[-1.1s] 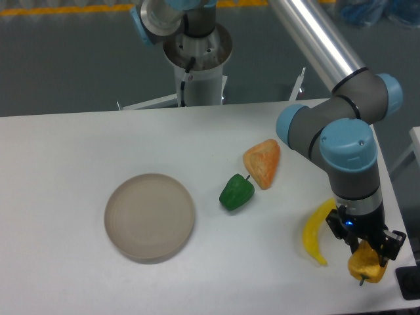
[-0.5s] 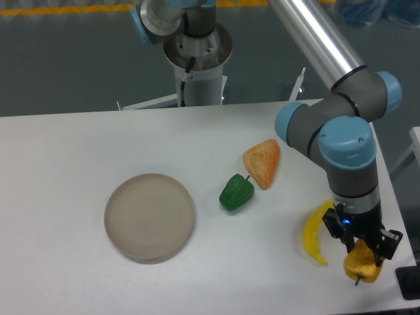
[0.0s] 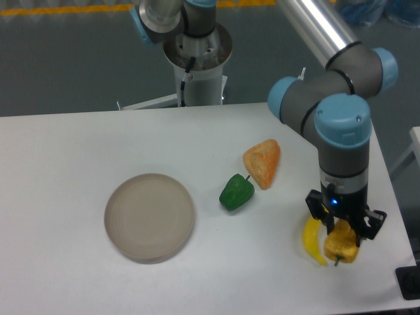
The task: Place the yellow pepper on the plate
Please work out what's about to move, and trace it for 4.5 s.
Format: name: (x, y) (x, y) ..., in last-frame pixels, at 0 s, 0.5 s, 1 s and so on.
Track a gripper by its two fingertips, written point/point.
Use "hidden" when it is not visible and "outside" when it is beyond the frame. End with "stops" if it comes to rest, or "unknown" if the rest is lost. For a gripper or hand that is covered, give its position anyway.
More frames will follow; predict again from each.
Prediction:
yellow bell pepper: (342, 242) (285, 228) (217, 223) (165, 218) (151, 217) stops
gripper: (356, 243)/(336, 235) (311, 224)/(291, 218) (228, 223)/(210, 220) (174, 215)/(157, 211) (161, 216)/(146, 211) (161, 214)/(146, 209) (161, 215)/(146, 209) (161, 215)/(146, 209) (167, 216)/(139, 205) (190, 224)/(154, 213)

